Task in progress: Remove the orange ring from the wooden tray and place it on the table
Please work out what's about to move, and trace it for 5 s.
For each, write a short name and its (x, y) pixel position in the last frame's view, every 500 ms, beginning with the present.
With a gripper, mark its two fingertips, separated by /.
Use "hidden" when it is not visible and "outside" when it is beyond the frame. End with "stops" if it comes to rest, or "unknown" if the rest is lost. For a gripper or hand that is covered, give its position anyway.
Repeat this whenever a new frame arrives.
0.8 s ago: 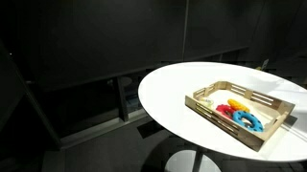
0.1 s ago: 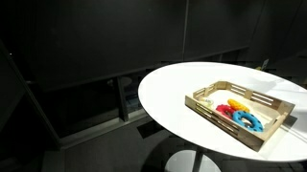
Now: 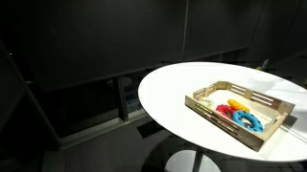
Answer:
gripper: outside outside (303, 42)/(300, 43) (302, 42)/(299, 44) (291, 48)/(288, 50) (274, 65)/(272, 69) (260, 77)/(256, 82) (259, 80)/(255, 85) (252, 88)/(249, 94) (247, 96)/(242, 104) (242, 101)/(236, 107)

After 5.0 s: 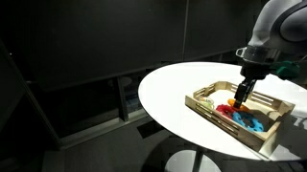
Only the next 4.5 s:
orange ring: (238, 106) (239, 105) (239, 95) (247, 80) (264, 74) (282, 79) (281, 90) (275, 96) stops
gripper: (242, 101)/(236, 107) (239, 106)/(237, 108) (237, 97)/(236, 98) (243, 77)/(242, 77) (263, 72)/(262, 72) (282, 79)/(281, 80) (292, 82)/(287, 85) (294, 73)/(285, 80) (301, 63)/(294, 67) outside

